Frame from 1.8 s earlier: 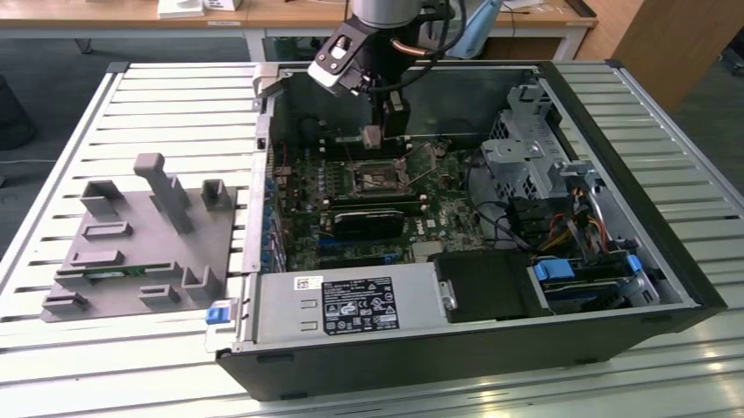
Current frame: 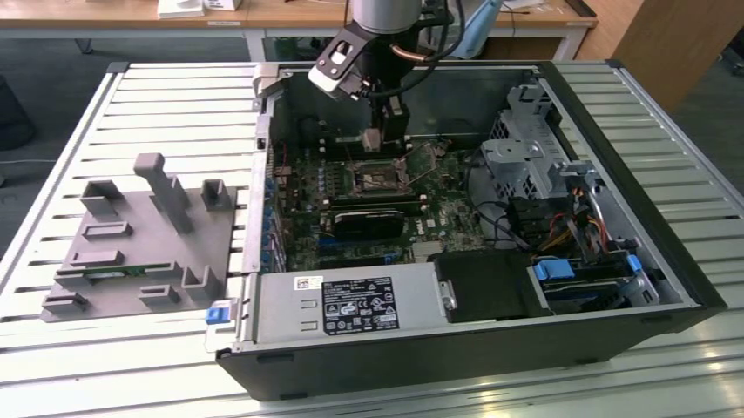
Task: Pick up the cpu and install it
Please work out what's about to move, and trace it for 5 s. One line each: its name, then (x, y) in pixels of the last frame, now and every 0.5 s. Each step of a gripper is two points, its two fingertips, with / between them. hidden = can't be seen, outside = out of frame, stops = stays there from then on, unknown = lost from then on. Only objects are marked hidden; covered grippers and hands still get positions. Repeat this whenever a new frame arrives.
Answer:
silver square CPU: (380, 139) (380, 141) (380, 142) (379, 143) (379, 145) (379, 147) (379, 147) (379, 150) (379, 152) (379, 155) (379, 159)
gripper: (386, 156)/(379, 135) (386, 157)/(380, 136) (385, 158)/(381, 137) (385, 160)/(381, 139) (385, 162)/(381, 142) (385, 164)/(380, 143) (385, 166)/(380, 145) (385, 167)/(380, 147) (384, 168)/(380, 148) stops

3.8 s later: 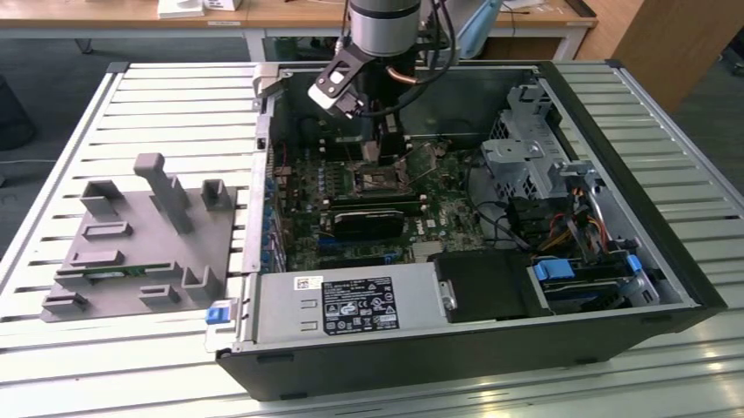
silver square CPU: (379, 151) (379, 154) (379, 157) (379, 161) (379, 163) (379, 165) (379, 168) stops
gripper: (384, 168)/(380, 148) (385, 169)/(380, 148) (384, 172)/(380, 152) (384, 176)/(379, 156) (384, 180)/(379, 159) (383, 181)/(379, 161) (383, 184)/(379, 164) stops

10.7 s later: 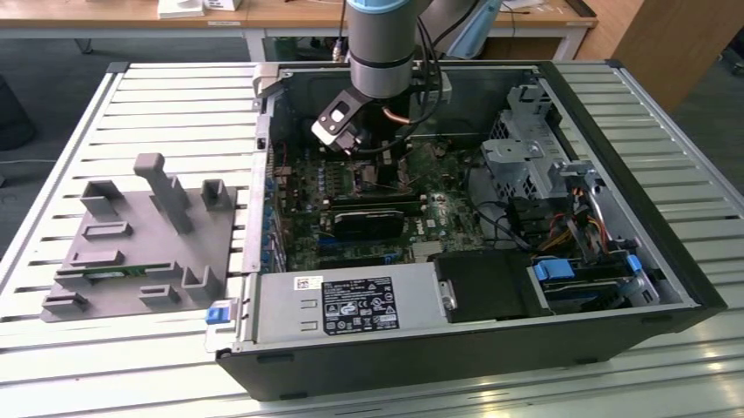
gripper: (382, 192)/(378, 172) (382, 192)/(378, 172) (382, 192)/(378, 172) (382, 193)/(378, 170) (382, 192)/(378, 169) (382, 187)/(379, 167) (381, 181)/(379, 172) (381, 176)/(381, 176) stops

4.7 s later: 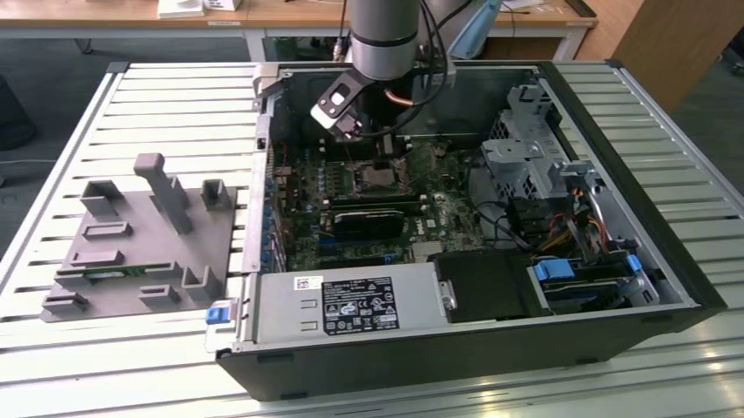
gripper: (381, 172)/(381, 172) (381, 170)/(381, 170) (381, 168)/(381, 168) (381, 166)/(381, 166) (382, 158)/(382, 157) (383, 155)/(383, 155) (385, 158)/(385, 158) (397, 158)/(397, 158) (403, 156)/(403, 156) (409, 154)/(409, 154) (416, 154)/(416, 153)

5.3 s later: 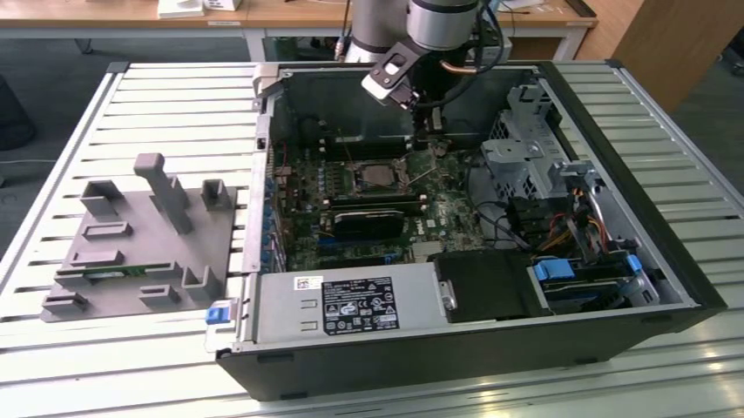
gripper: (418, 153)/(418, 153) (425, 153)/(425, 152) (431, 152)/(431, 152) (435, 152)/(435, 152) (440, 152)/(440, 152) (443, 153)/(443, 152) (444, 154)/(444, 154) (444, 157)/(444, 157) (442, 159)/(442, 158) (433, 159)/(433, 159) (420, 160)/(420, 159)

